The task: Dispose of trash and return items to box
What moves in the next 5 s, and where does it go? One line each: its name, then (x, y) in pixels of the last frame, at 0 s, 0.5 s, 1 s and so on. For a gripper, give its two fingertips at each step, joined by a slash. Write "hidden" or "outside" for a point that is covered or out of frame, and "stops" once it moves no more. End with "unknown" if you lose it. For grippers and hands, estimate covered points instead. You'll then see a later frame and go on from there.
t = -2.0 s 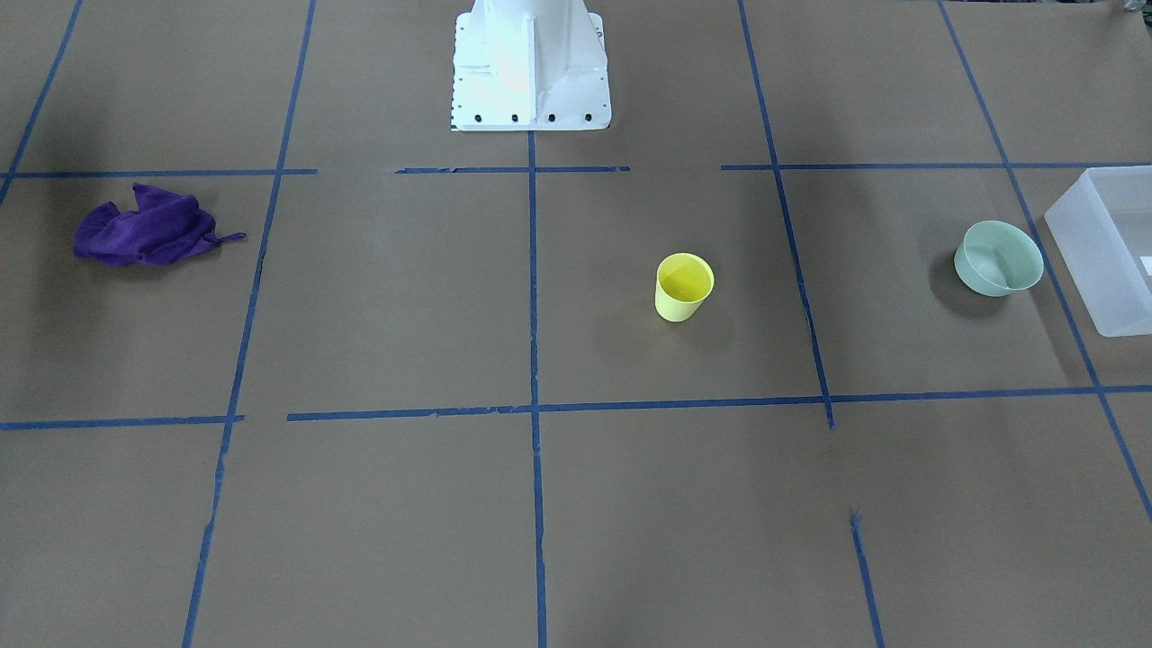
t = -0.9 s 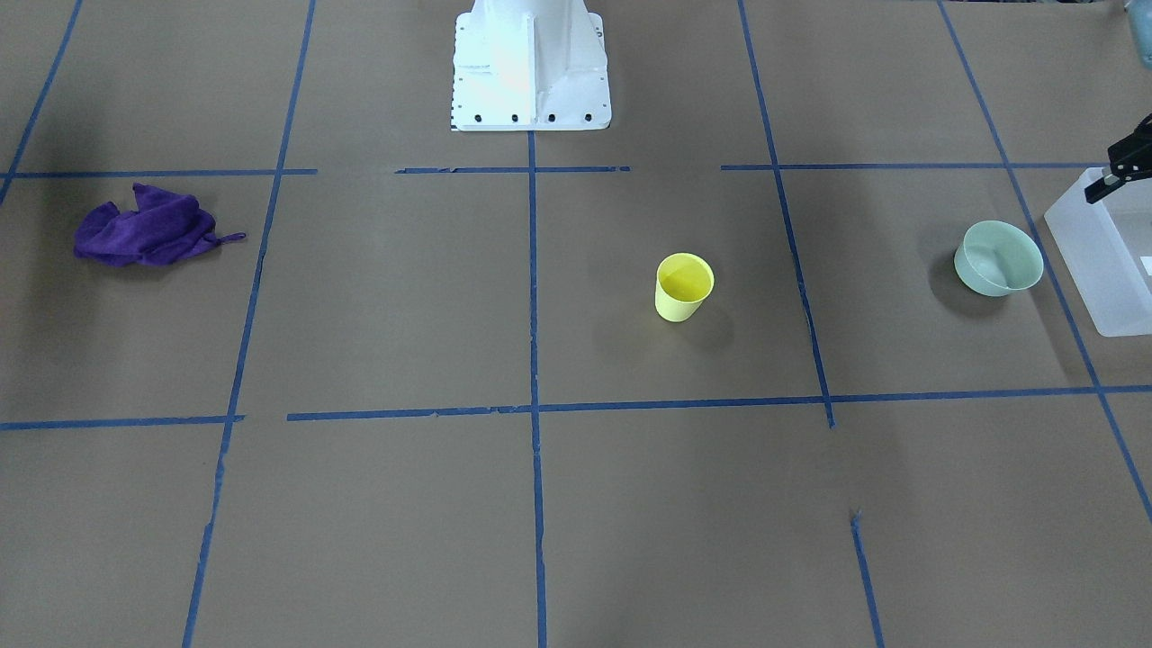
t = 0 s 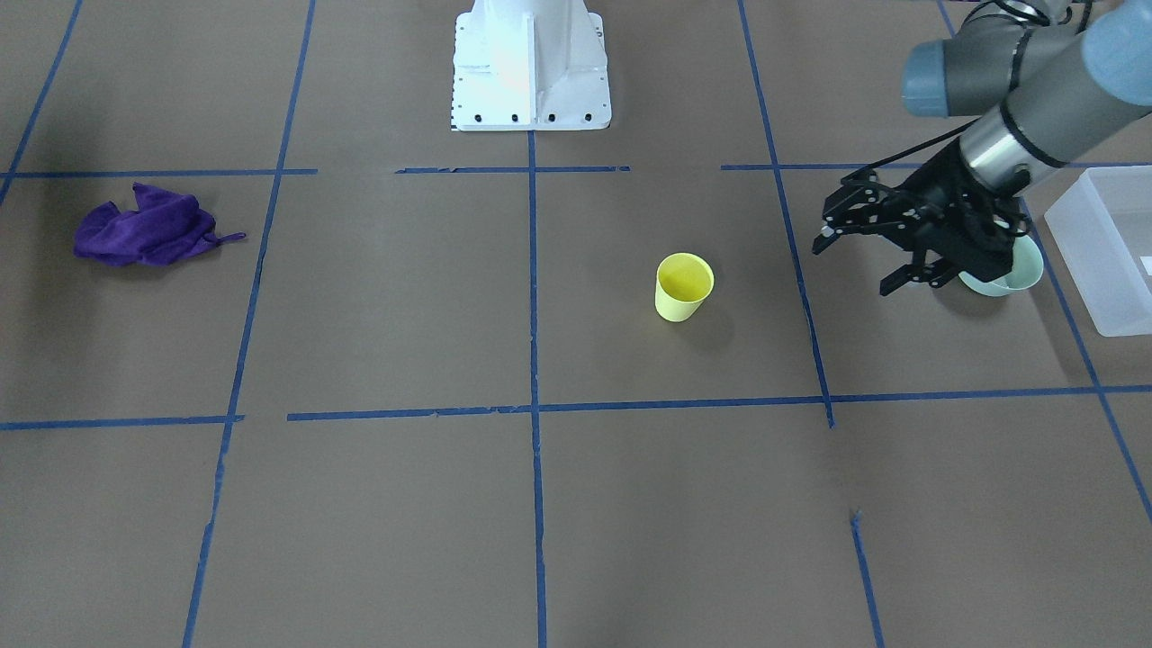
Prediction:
yellow cup: (682, 288) (682, 288) (682, 288) (682, 288) (682, 288) (682, 288) (690, 276) (806, 271) (965, 271) (1124, 270) hidden
robot's left gripper: (812, 297)/(751, 262) (744, 292)/(691, 263) (735, 289)/(683, 261) (737, 298)/(686, 268) (736, 317)/(685, 288) (719, 310)/(694, 296) (708, 291)/(706, 290) (796, 291)/(794, 290) (979, 296)/(976, 296) outside outside

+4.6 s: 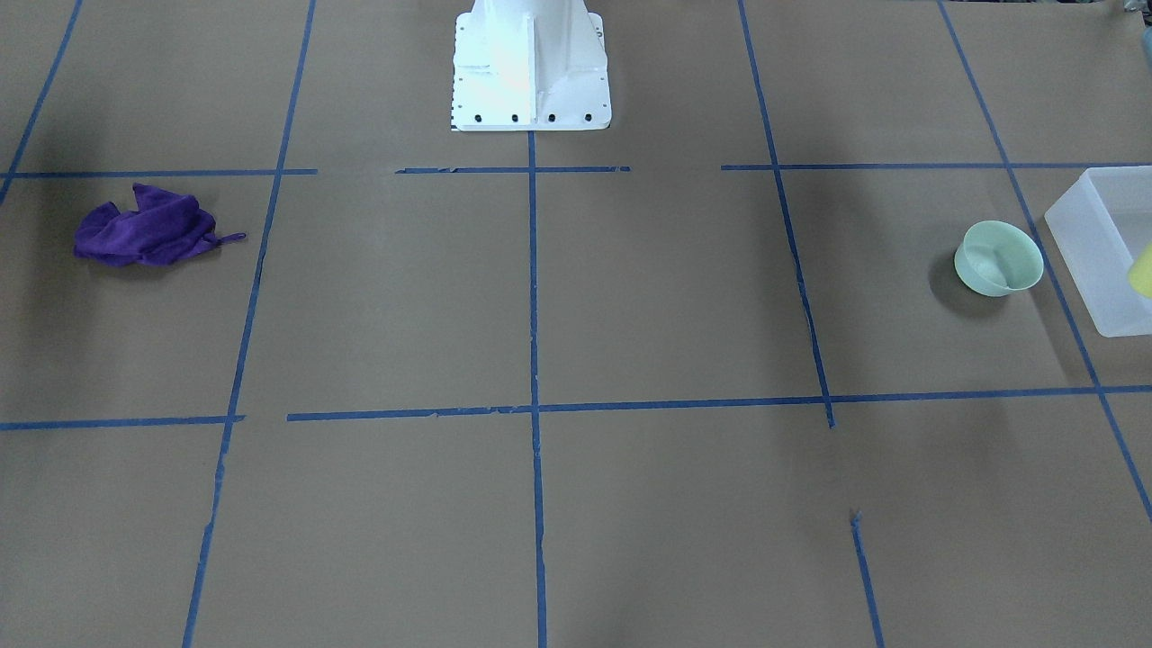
robot's left gripper: outside outside outside outside outside outside outside outside outside outside/(1137, 207) (1132, 247)/(1067, 232)
robot's right gripper: outside outside outside outside outside (13, 228)/outside (150, 232)/(93, 242) (178, 228)/(121, 233) (169, 239)/(146, 241) (62, 237)/(60, 237) outside

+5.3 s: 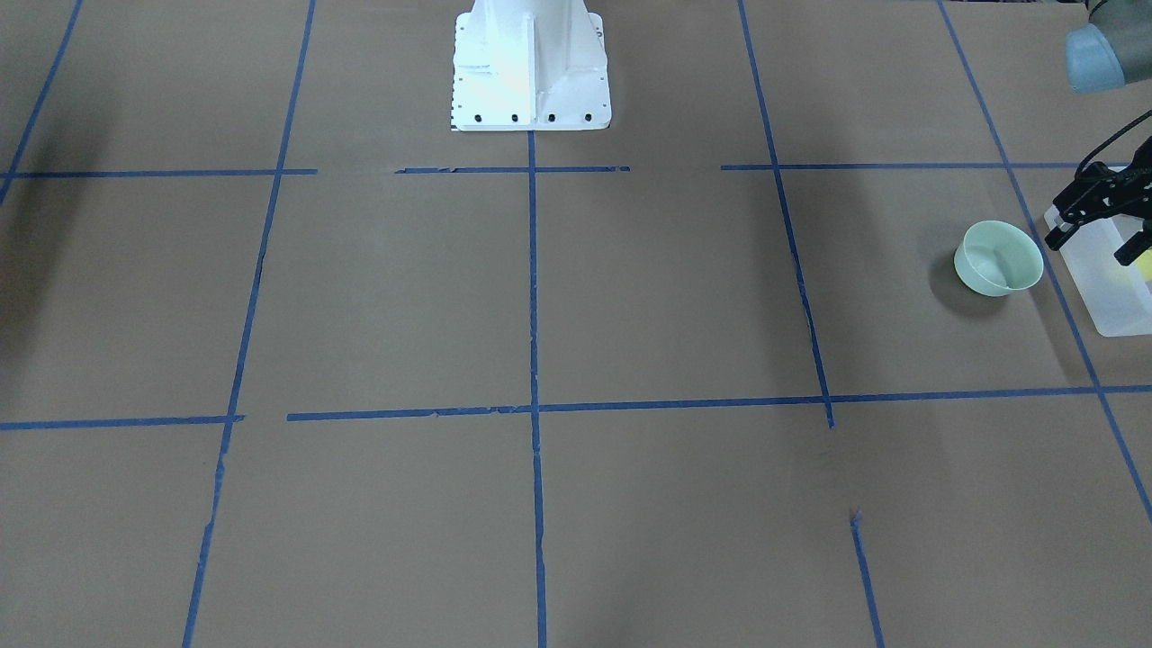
robot's left gripper: (1116, 261)/(1052, 247) (1116, 255)/(1052, 241) (1088, 251)/(1027, 240) (1028, 257)/(970, 251) (994, 259)/(940, 258) (979, 263)/(944, 262) (964, 264)/(960, 264) (964, 261)/(962, 261) (1076, 262)/(1074, 262) outside outside
robot's right gripper: outside outside outside outside outside outside outside (8, 235)/outside (19, 233)/outside (30, 234)/outside (32, 234)/outside

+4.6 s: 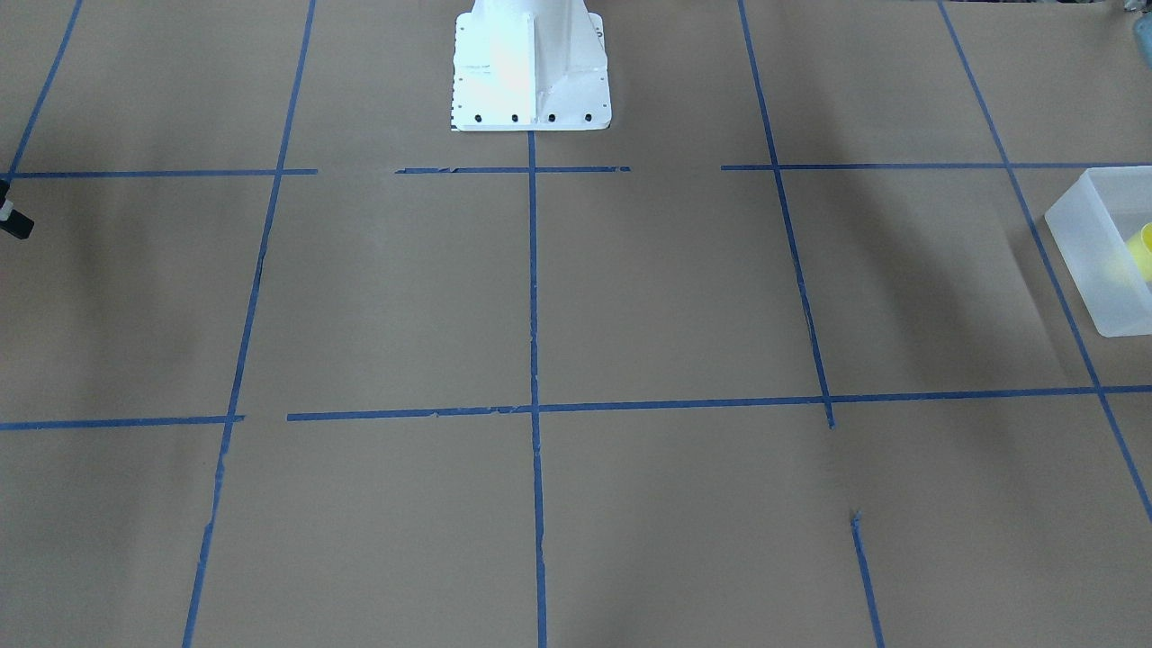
robot's left gripper: outside outside outside outside outside outside outside outside/(1112, 241) outside/(1107, 270) outside/(1104, 246) outside/(1095, 230)
robot's right gripper: (31, 234)/outside (32, 234)/outside (31, 232)/outside (33, 231)/outside (26, 228)/outside outside outside outside outside outside outside

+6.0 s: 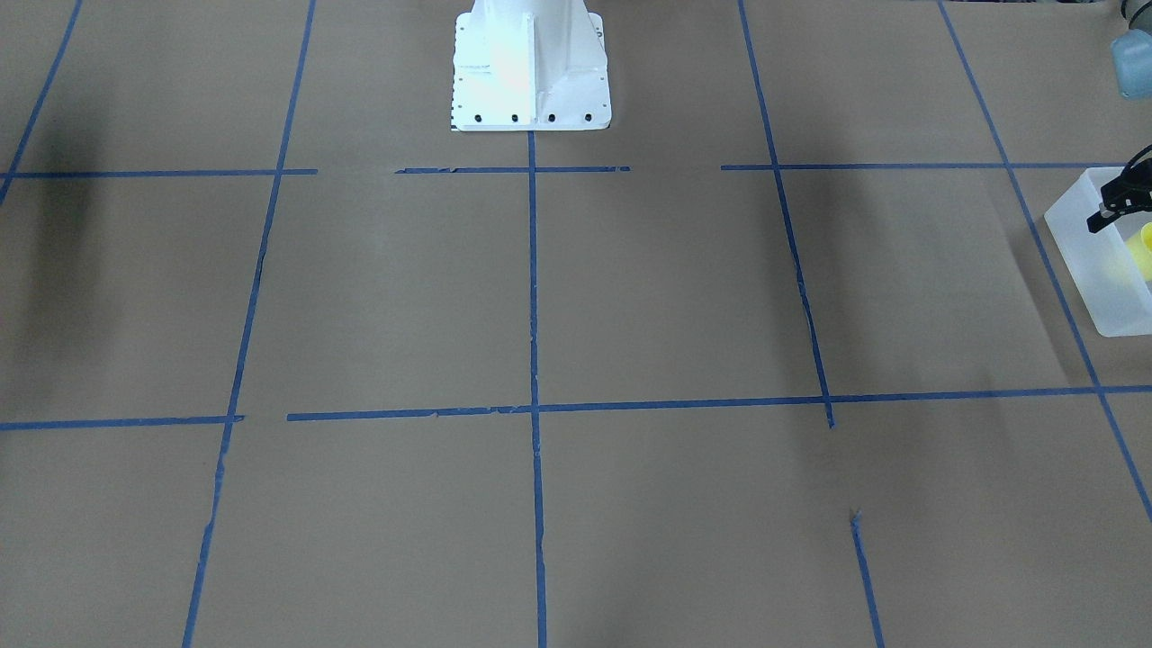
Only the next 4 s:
robot's left gripper: outside/(1091, 228) outside/(1108, 224) outside outside outside outside outside outside outside

